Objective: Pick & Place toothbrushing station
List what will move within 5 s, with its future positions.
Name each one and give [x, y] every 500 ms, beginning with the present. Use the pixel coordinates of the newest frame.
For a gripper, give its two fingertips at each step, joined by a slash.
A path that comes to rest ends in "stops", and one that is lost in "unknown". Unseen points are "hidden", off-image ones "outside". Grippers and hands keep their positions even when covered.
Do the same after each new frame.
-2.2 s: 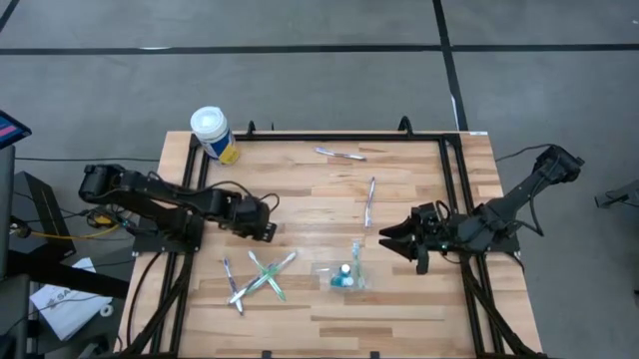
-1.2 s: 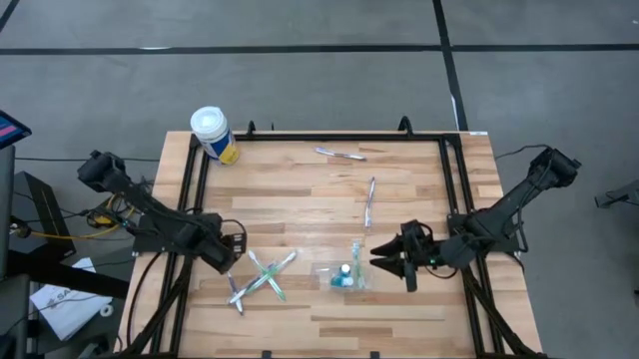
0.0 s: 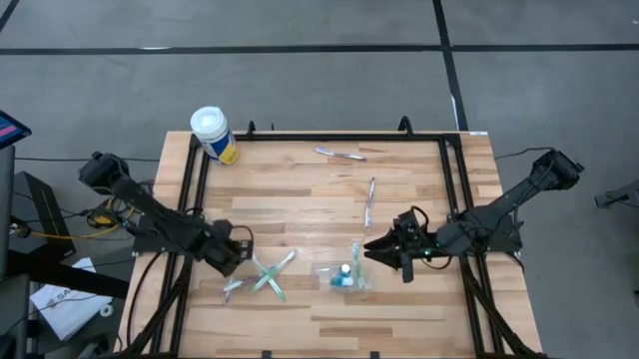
purple toothbrush: [231, 276] [249, 245] [268, 213] [296, 228] [316, 245] [320, 257] [323, 268] stops
purple toothbrush: [247, 282] [269, 273] [279, 272] stops
green toothbrush: [268, 277] [288, 270] stops
green toothbrush: [274, 272] [294, 268] [302, 270] stops
robot's left gripper: [240, 252]/[240, 252] [250, 219]/[250, 219] [264, 195]/[264, 195] [296, 212]/[296, 213] [319, 228]/[319, 228] [325, 242]/[326, 242] [329, 259]/[330, 261] [327, 250]/[328, 262] [322, 239]/[324, 250] [297, 227]/[302, 236] [296, 245]/[300, 254]

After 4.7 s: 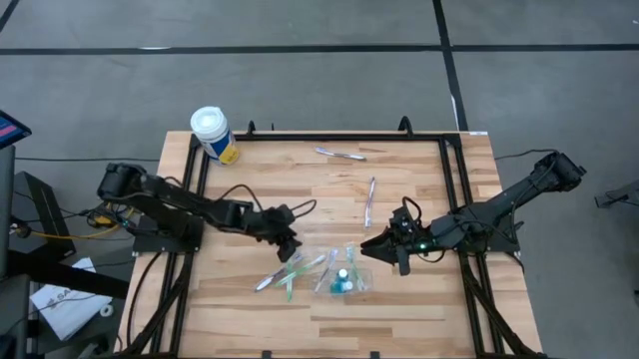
purple toothbrush: [279, 272] [279, 272] [279, 272] [288, 262] [311, 235] [333, 208] [341, 201] [332, 228] [327, 260] [329, 274] [329, 277]
green toothbrush: [290, 270] [290, 270] [290, 270] [296, 262] [311, 242] [326, 222] [297, 259] stops
green toothbrush: [302, 270] [302, 270] [302, 270] [307, 261] [321, 238] [334, 214] [348, 254] stops
robot's left gripper: [297, 235]/[301, 244] [296, 246]/[300, 255] [300, 248]/[304, 257] [299, 255]/[302, 264] [306, 252]/[306, 252] [353, 193]/[353, 193] [357, 176]/[357, 176] [343, 207]/[343, 207] [338, 249]/[338, 249] [342, 278]/[342, 278] [348, 291]/[348, 291]
robot's right gripper: [361, 252]/[361, 247] [361, 251]/[361, 246] [360, 247]/[360, 242] [360, 247]/[360, 242] [359, 246]/[360, 241] [359, 247]/[360, 241] [359, 244]/[359, 239] [359, 249]/[359, 243] [360, 250]/[359, 245] [351, 261]/[352, 256] [344, 283]/[345, 277]

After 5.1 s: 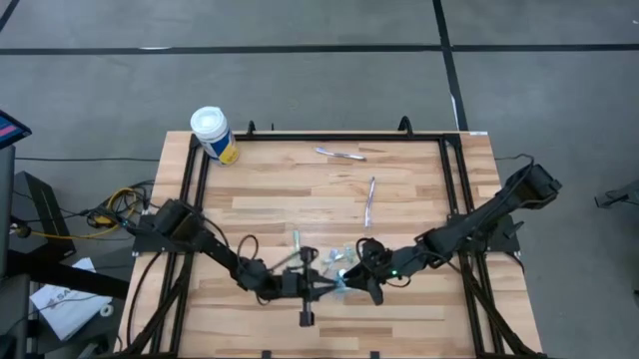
robot's left gripper: [343, 284]/[343, 284] [331, 266]/[331, 266] [333, 270]/[333, 270] [339, 275]/[339, 275] [340, 282]/[339, 284] [342, 272]/[340, 285] [343, 271]/[341, 291] [343, 263]/[342, 284] [330, 235]/[331, 257] [272, 214]/[281, 222] [275, 222]/[287, 228]
robot's right gripper: [343, 285]/[343, 279] [339, 280]/[339, 274] [336, 274]/[337, 268] [340, 283]/[340, 277] [340, 285]/[340, 278] [341, 287]/[341, 280] [342, 288]/[341, 282] [342, 288]/[341, 281] [337, 279]/[334, 272] [364, 225]/[359, 214] [365, 191]/[366, 180]

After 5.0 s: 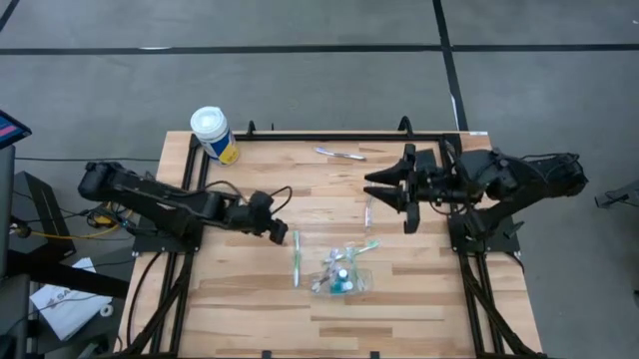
green toothbrush: [297, 259] [297, 259] [297, 259] [301, 250] [331, 249] [362, 247] [373, 251] [371, 260] [366, 263] [370, 265] [374, 263]
robot's left gripper: [275, 222]/[287, 228] [290, 232]/[302, 236] [293, 231]/[304, 233] [306, 220]/[306, 221] [296, 155]/[296, 155] [366, 207]/[366, 207] [378, 230]/[378, 230] [377, 239]/[377, 239] [374, 243]/[374, 243] [376, 247]/[376, 248] [379, 241]/[379, 243]
robot's right gripper: [365, 191]/[366, 180] [365, 177]/[367, 168] [373, 170]/[373, 161] [372, 163]/[372, 154] [372, 154]/[372, 145] [372, 152]/[372, 143] [374, 160]/[374, 152] stops

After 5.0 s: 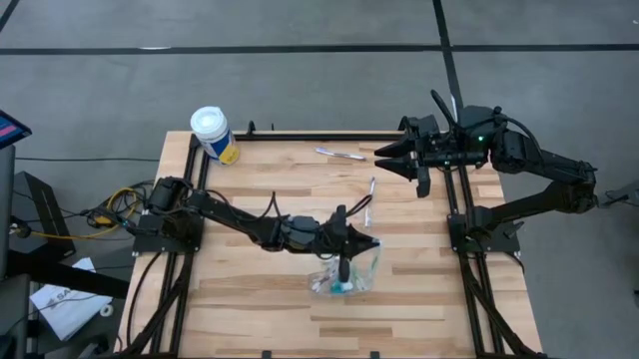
green toothbrush: [374, 263] [373, 261] [373, 254] [374, 252] [374, 252] [374, 252] [374, 252] [366, 249] [354, 243] [355, 222] [351, 222]
robot's left gripper: [379, 241]/[379, 243] [380, 247]/[380, 254] [383, 246]/[383, 257] [372, 220]/[371, 230] [343, 185]/[344, 193] [340, 188]/[342, 196] [338, 195]/[339, 203] [338, 195]/[339, 203] [336, 197]/[337, 205] [337, 201]/[337, 210] [329, 201]/[327, 212]
robot's right gripper: [375, 163]/[374, 154] [375, 163]/[374, 154] [375, 163]/[374, 155] [375, 163]/[374, 155] [402, 204]/[405, 198] [401, 248]/[404, 242] [394, 256]/[397, 251] [383, 269]/[385, 265] [370, 255]/[370, 255] [370, 236]/[370, 236] [368, 234]/[368, 234]

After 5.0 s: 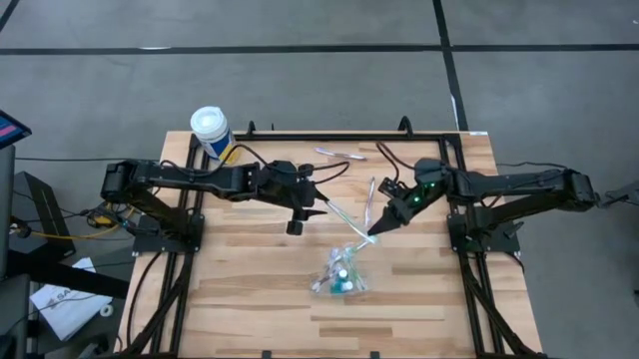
green toothbrush: [351, 222] [354, 214] [357, 206] [360, 198] [354, 142] [366, 164] [367, 166] [364, 163] [363, 161] [370, 192] [376, 223]
robot's left gripper: [329, 201]/[327, 212] [330, 202]/[329, 209] [332, 215]/[332, 215] [342, 215]/[342, 216] [346, 172]/[346, 172] [353, 194]/[353, 194] [353, 194]/[353, 194] [351, 193]/[351, 194] [351, 192]/[351, 193] [340, 171]/[340, 184] [322, 141]/[324, 151]
robot's right gripper: [368, 234]/[368, 234] [367, 233]/[367, 233] [366, 212]/[364, 212] [370, 169]/[362, 165] [375, 156]/[367, 149] [374, 150]/[366, 144] [359, 153]/[354, 145] [369, 143]/[364, 136] [365, 143]/[365, 142] [388, 139]/[388, 139] [389, 211]/[389, 211]

